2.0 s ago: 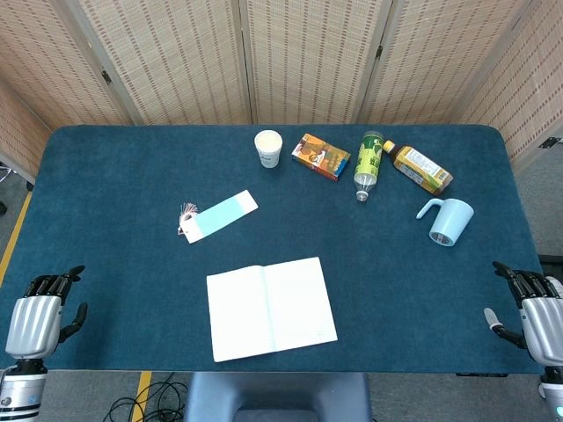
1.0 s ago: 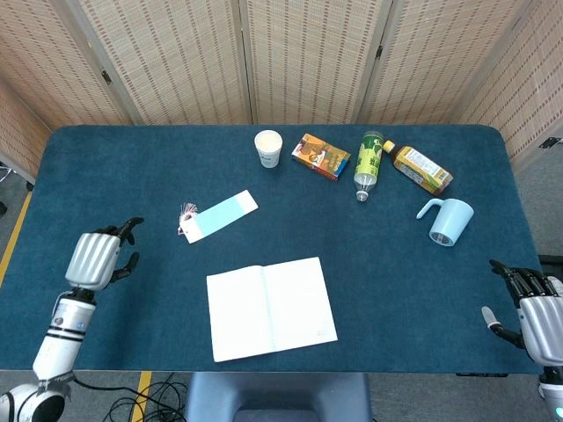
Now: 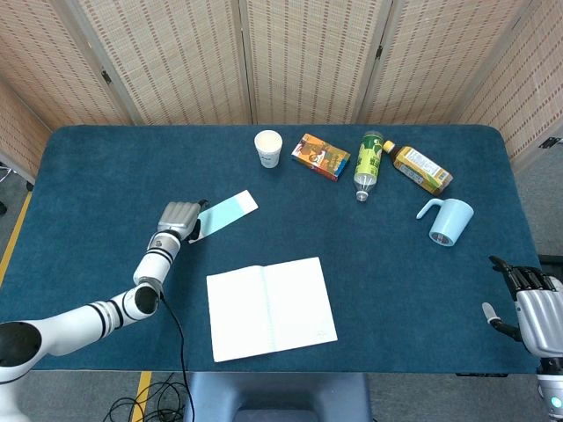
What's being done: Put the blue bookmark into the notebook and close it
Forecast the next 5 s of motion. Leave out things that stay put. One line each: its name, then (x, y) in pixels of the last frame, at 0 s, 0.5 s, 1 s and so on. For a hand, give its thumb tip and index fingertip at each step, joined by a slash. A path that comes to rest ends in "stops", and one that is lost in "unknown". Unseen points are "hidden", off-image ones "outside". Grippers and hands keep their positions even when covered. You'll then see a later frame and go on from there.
light blue bookmark with tassel: (219, 216) (219, 216) (219, 216) (223, 220) (229, 232) (230, 244) (230, 244) (230, 244) (230, 244) (228, 238) (228, 236)
left robot hand: (199, 222)/(207, 203) (200, 222)/(206, 204) (199, 223)/(204, 205) (204, 228)/(211, 209) (210, 240)/(221, 218) (208, 255)/(223, 227) (204, 267)/(223, 231) (201, 266)/(220, 229) (199, 262)/(216, 229) (199, 253)/(213, 220) (207, 250)/(220, 219)

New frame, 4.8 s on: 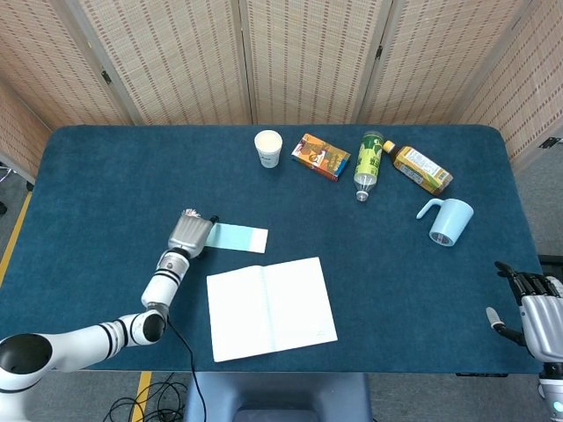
light blue bookmark with tassel: (228, 236) (228, 236) (228, 237) (230, 238) (235, 237) (250, 246) (276, 275) (283, 291) (287, 303) stops
left robot hand: (204, 251)/(217, 219) (211, 249)/(223, 219) (215, 250)/(226, 221) (217, 251)/(228, 222) (219, 249)/(232, 218) (232, 256)/(250, 226) (258, 279)/(282, 252) (268, 291)/(293, 271) (274, 302)/(300, 287) (274, 307)/(306, 291) (259, 302)/(288, 284)
right robot hand: (489, 309)/(495, 262) (492, 310)/(499, 263) (494, 310)/(501, 263) (494, 311)/(501, 264) (493, 311)/(501, 264) (493, 312)/(501, 264) (494, 313)/(503, 266) (496, 314)/(505, 267) stops

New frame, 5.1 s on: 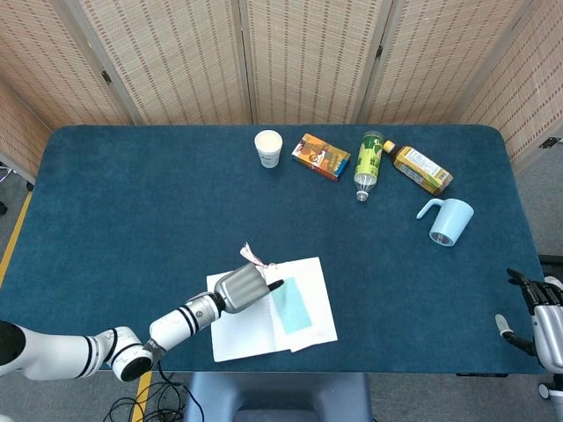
left robot hand: (255, 301)/(283, 282) (268, 331)/(297, 314) (281, 338)/(307, 324) (289, 340)/(315, 322) (291, 340)/(316, 321) (287, 342)/(312, 324) (281, 342)/(307, 325) (278, 339)/(305, 321) (266, 338)/(292, 319) (257, 345)/(280, 327) (260, 350)/(282, 334)

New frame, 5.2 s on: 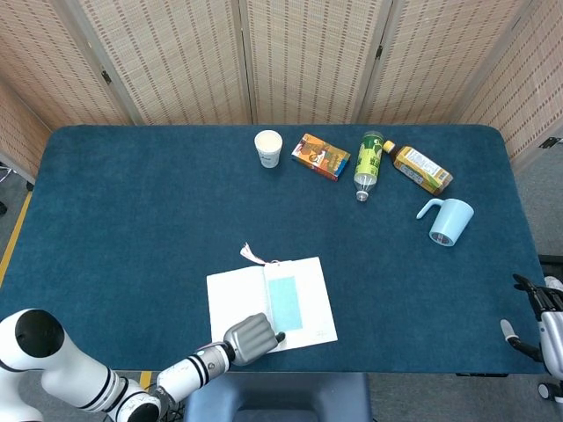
light blue bookmark with tassel: (285, 303) (285, 303) (285, 303) (285, 303) (285, 303) (285, 303) (285, 303) (289, 301) (296, 295) (293, 297) (289, 299)
white notebook with yellow spine: (271, 309) (271, 309) (271, 309) (271, 309) (271, 309) (271, 309) (271, 309) (276, 307) (284, 299) (284, 298) (294, 298)
left robot hand: (262, 351)/(284, 335) (257, 342)/(282, 324) (244, 316)/(269, 293) (215, 324)/(240, 300) (210, 341)/(235, 323) (219, 353)/(248, 339) (221, 351)/(253, 333) (228, 349)/(260, 330) (238, 342)/(256, 329) (245, 335)/(256, 326) (263, 332)/(277, 326)
right robot hand: (503, 322)/(514, 275) (503, 321)/(513, 274) (498, 318)/(507, 272) (492, 318)/(500, 272) (488, 318)/(495, 272) (487, 319)/(495, 273) (492, 321)/(500, 273) (495, 322)/(505, 275) (496, 321)/(506, 273) (498, 321)/(508, 274) (502, 323)/(513, 277)

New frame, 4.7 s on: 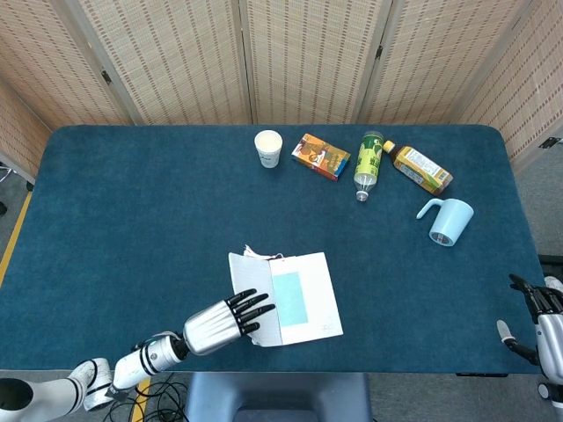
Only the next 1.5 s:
white notebook with yellow spine: (286, 299) (299, 297) (304, 295) (305, 297)
left robot hand: (249, 333)/(259, 326) (273, 331)/(289, 325) (298, 320)/(333, 302) (245, 284)/(270, 249)
right robot hand: (500, 322)/(510, 275) (503, 324)/(515, 278) (508, 326)/(521, 280) (505, 322)/(515, 275)

